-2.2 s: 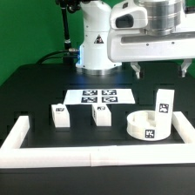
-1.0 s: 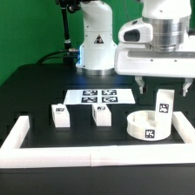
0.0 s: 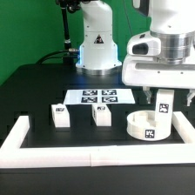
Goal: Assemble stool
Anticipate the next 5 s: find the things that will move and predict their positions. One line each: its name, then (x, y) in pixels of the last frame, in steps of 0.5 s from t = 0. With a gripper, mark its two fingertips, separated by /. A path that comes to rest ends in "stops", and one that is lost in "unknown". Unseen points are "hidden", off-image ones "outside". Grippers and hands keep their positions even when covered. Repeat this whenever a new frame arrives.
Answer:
round white stool seat: (149, 126) (151, 125) (156, 126) (157, 127) (156, 125) (155, 122) (155, 122) (152, 126) (151, 128) stops
white stool leg: (164, 109) (168, 108) (173, 109) (174, 110) (176, 112) (179, 114) (179, 116) (173, 114) (170, 114) stops
robot gripper: (150, 103)/(187, 105) (158, 102)/(180, 106) (164, 101)/(181, 110) (168, 101)/(180, 112) (172, 102)/(179, 113) (177, 103)/(178, 114) (181, 105)/(176, 115) (186, 106)/(173, 117) (189, 100)/(174, 110) (190, 90)/(177, 97) (189, 85)/(177, 92)

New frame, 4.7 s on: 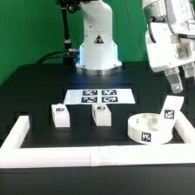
robot gripper: (191, 86)/(178, 92) (188, 85)/(176, 91) (185, 84)/(174, 90) (171, 82)/(167, 86) (141, 81)/(152, 78) (122, 87)/(144, 84) (103, 93)/(137, 90) (97, 100)/(134, 97) (98, 108)/(135, 104) (88, 105)/(123, 103) (85, 107)/(119, 106)

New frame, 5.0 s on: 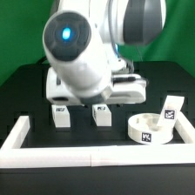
white stool leg: (101, 114) (101, 114) (101, 114) (101, 114) (101, 111) (106, 102) (116, 88) (131, 76) (137, 80) (141, 86) (144, 93)
robot gripper: (85, 107)/(119, 106) (82, 109)/(115, 108) (85, 111)/(118, 111) (88, 113)/(114, 113) (93, 110)/(111, 110) (97, 99)/(115, 99) (106, 83)/(127, 83) (120, 69)/(143, 69) (125, 71)/(150, 71) (128, 76)/(153, 77) (130, 84)/(154, 84)

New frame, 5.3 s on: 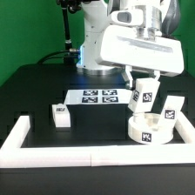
white stool leg: (144, 98) (148, 99) (147, 103) (146, 106) (144, 111) stops
robot gripper: (130, 90)/(154, 90) (136, 90)/(159, 90) (135, 94)/(158, 94) (133, 97)/(158, 97) (132, 102)/(156, 102) (133, 103)/(157, 103) (131, 100)/(159, 101) (129, 97)/(161, 99) (119, 67)/(155, 68) (121, 69)/(154, 68) (120, 76)/(155, 74)

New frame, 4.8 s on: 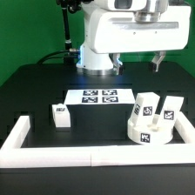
round white stool seat: (150, 129) (150, 129) (150, 129) (150, 129) (150, 129) (150, 129) (150, 129) (150, 129) (150, 129) (149, 130) (148, 134)
white stool leg: (169, 115) (169, 115) (169, 115) (169, 115) (169, 115) (169, 115) (169, 115) (169, 115) (169, 115) (168, 115) (168, 119)
white stool leg: (144, 111) (144, 111) (144, 111) (144, 111) (144, 111) (144, 111) (144, 111) (145, 111) (146, 111) (145, 112) (143, 117)
robot gripper: (119, 75)/(154, 72) (121, 79)/(156, 76) (120, 80)/(156, 78) (128, 84)/(153, 79) (135, 89)/(150, 80) (141, 93)/(147, 83) (147, 101)/(143, 89) (147, 104)/(143, 93) (142, 102)/(148, 95) (139, 101)/(148, 97) (134, 104)/(152, 101)

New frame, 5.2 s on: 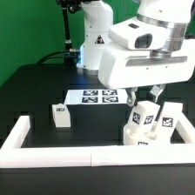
round white stool seat: (147, 136) (146, 136) (153, 136) (153, 137) (156, 136) (163, 136) stops
white stool leg: (168, 121) (167, 122) (173, 125) (173, 120) (175, 118) (180, 115) (176, 113) (173, 112) stops
white stool leg: (143, 119) (141, 120) (143, 122) (145, 126) (150, 125) (166, 124) stops
robot gripper: (132, 106)/(153, 103) (129, 104)/(155, 105) (133, 103)/(160, 111) (137, 108)/(159, 117) (147, 107)/(163, 117) (170, 106)/(172, 116) (180, 107)/(176, 115) (178, 100)/(183, 110) (170, 98)/(193, 105) (165, 101)/(193, 104) (165, 102)/(193, 103)

